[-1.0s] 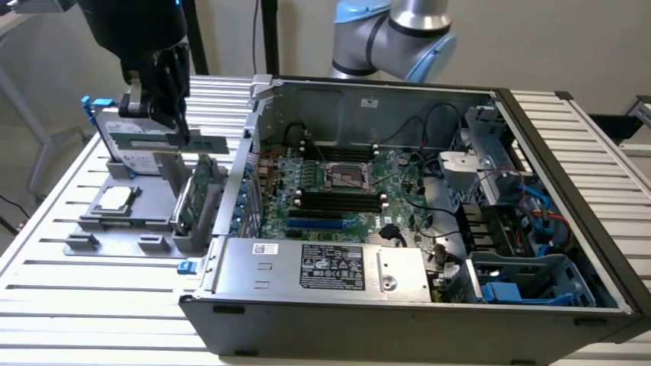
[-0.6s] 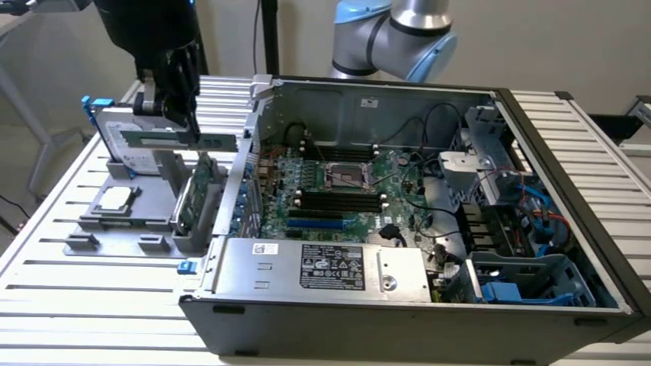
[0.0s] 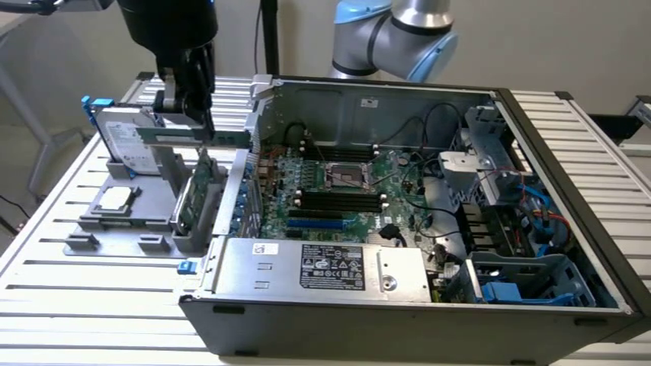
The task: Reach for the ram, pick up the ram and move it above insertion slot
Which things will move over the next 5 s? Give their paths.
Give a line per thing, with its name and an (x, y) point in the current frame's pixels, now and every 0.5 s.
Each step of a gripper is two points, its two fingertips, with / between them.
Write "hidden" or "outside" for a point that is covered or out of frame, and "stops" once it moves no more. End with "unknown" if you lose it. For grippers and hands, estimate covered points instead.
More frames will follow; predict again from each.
green RAM stick: (194, 137) (208, 135) (223, 133) (239, 131) (256, 130) (275, 130) (294, 131) (313, 132) (329, 132) (335, 131) (339, 128)
gripper: (210, 135)/(209, 136) (223, 132)/(222, 134) (237, 130)/(236, 132) (252, 128)/(252, 130) (271, 127)/(271, 129) (289, 127)/(289, 128) (307, 128)/(307, 130) (325, 129)/(325, 131) (342, 130)/(342, 132) (350, 130)/(350, 132) (351, 126)/(352, 128)

